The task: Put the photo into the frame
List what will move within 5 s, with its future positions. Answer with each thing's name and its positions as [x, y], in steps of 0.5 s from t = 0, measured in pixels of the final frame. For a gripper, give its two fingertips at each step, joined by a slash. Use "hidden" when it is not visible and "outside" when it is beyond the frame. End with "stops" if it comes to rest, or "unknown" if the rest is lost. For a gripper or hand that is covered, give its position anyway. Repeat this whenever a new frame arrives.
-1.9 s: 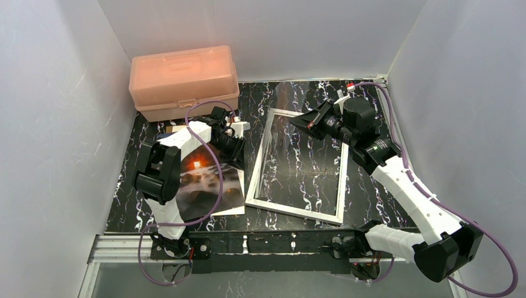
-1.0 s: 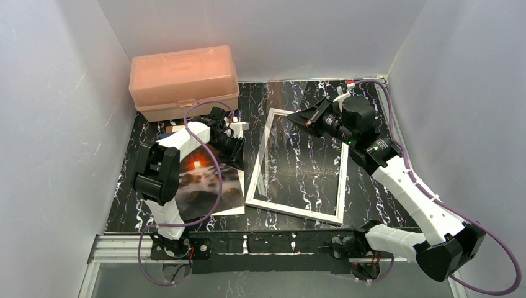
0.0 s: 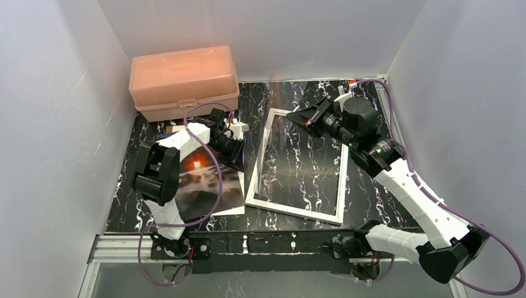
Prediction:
clear glass pane: [280, 133] [278, 135] [281, 142] [283, 152] [290, 154] [296, 157] [301, 159] stops
robot's right gripper: [288, 115]/[288, 115] [288, 114]/[288, 114] [291, 127]/[291, 127] [298, 136]/[298, 136] [313, 143]/[313, 143] [318, 145]/[318, 145] [326, 145]/[326, 145] [330, 144]/[330, 144] [331, 147]/[331, 147] stops

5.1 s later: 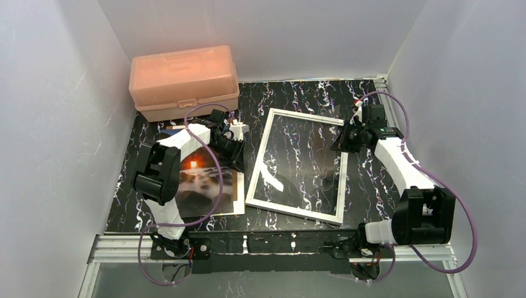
robot's left gripper: [241, 171]/[245, 171] [241, 172]/[245, 172] [245, 173]/[248, 173] [247, 176]/[250, 176] [248, 176]/[251, 176] [248, 176]/[251, 176] [248, 176]/[251, 176] [248, 175]/[251, 176] [247, 175]/[250, 176] [232, 156]/[240, 157] [159, 158]/[176, 158]
robot's right gripper: [332, 148]/[332, 148] [331, 145]/[331, 145] [330, 143]/[330, 143] [329, 145]/[329, 145] [330, 147]/[330, 147] [327, 150]/[338, 155] [327, 150]/[342, 155] [327, 150]/[344, 156] [327, 151]/[343, 156] [316, 157]/[331, 161] [238, 155]/[254, 153]

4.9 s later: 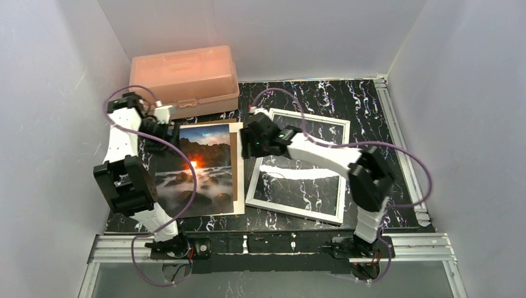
clear glass pane: [302, 165] [303, 165] [308, 165] [314, 165] stops
white picture frame: [302, 165] [303, 165] [308, 165] [314, 165] stops
robot's left gripper: [166, 156]/[182, 156] [152, 175]/[165, 176] [152, 181]/[164, 182] [153, 181]/[163, 181] [151, 182]/[158, 182] [144, 175]/[148, 175] [145, 180]/[148, 180] [146, 180]/[150, 180] [147, 180]/[150, 180] [147, 179]/[150, 180] [150, 176]/[153, 176]
robot's right gripper: [244, 154]/[260, 151] [237, 160]/[253, 158] [241, 162]/[258, 160] [246, 161]/[264, 160] [244, 159]/[262, 159] [233, 156]/[251, 157] [226, 155]/[244, 158] [223, 155]/[239, 160] [223, 157]/[239, 162] [231, 153]/[249, 154] [226, 142]/[244, 143]

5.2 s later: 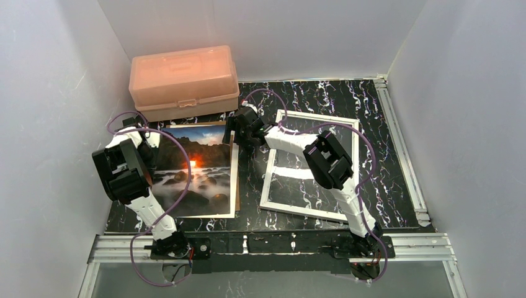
robot's left gripper: [151, 176]/[153, 176] [151, 176]/[154, 176] [151, 176]/[153, 176] [153, 173]/[155, 174] [147, 163]/[148, 163] [146, 159]/[147, 159] [151, 157]/[153, 157] [154, 157]/[155, 157] [157, 155]/[158, 156] [156, 163]/[158, 163] [153, 198]/[157, 199]
robot's right gripper: [224, 141]/[242, 143] [220, 141]/[236, 144] [219, 140]/[235, 144] [220, 133]/[238, 134] [226, 135]/[244, 135] [224, 132]/[242, 134] [220, 132]/[237, 134] [219, 129]/[234, 134] [219, 131]/[234, 136] [214, 161]/[233, 160] [232, 210]/[251, 206]

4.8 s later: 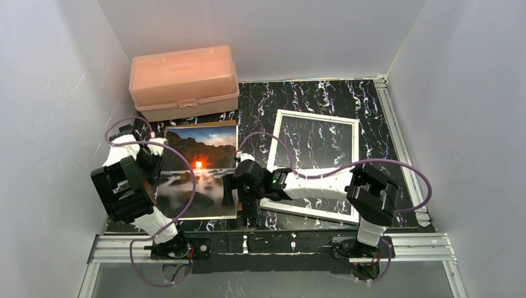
sunset photo: [198, 171] [198, 171] [198, 171] [197, 171] [195, 169] [194, 169] [193, 168] [192, 164] [188, 158] [184, 152] [184, 151]
cream mat border: [197, 172] [197, 172] [197, 172] [196, 172] [195, 171] [195, 171] [194, 170] [191, 168] [186, 166] [183, 162] [183, 159]
robot's left gripper: [154, 184]/[158, 185] [141, 199]/[145, 200] [143, 201]/[147, 202] stops
robot's right gripper: [223, 202]/[243, 197] [233, 216]/[252, 213] [224, 215]/[243, 214] [218, 211]/[236, 213] [207, 199]/[223, 202] [219, 208]/[237, 211] [209, 210]/[228, 214] [206, 205]/[221, 211] [200, 198]/[211, 204] [198, 189]/[205, 196] [203, 183]/[208, 190]

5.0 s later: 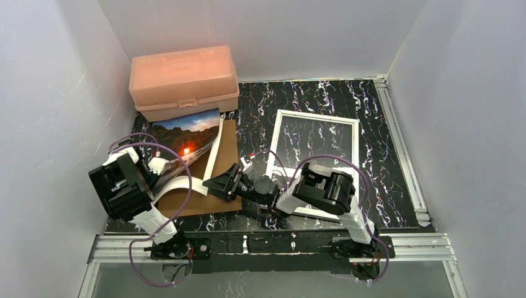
sunset photo: [184, 151] [188, 160] [188, 160] [188, 159] [188, 159] [188, 158] [189, 157] [190, 155] [194, 156] [195, 163] [195, 163]
cream mat border: [182, 159] [187, 161] [187, 161] [187, 160] [188, 160] [188, 159] [189, 158] [191, 156] [210, 148] [239, 139] [282, 138]
robot's left gripper: [147, 203]/[148, 203] [147, 203]/[148, 203] [147, 203]/[148, 203] [146, 201]/[147, 202] [146, 201]/[147, 201] [146, 201]/[147, 201] [147, 200]/[148, 201] [150, 195]/[151, 196] [151, 186]/[155, 187] stops
robot's right gripper: [203, 182]/[207, 189] [203, 180]/[206, 187] [206, 184]/[211, 188] [213, 179]/[218, 182] [221, 183]/[225, 186] [224, 182]/[225, 183] [226, 181]/[227, 181] [230, 182]/[230, 182] [237, 153]/[237, 153] [257, 150]/[257, 150] [313, 161]/[313, 161]

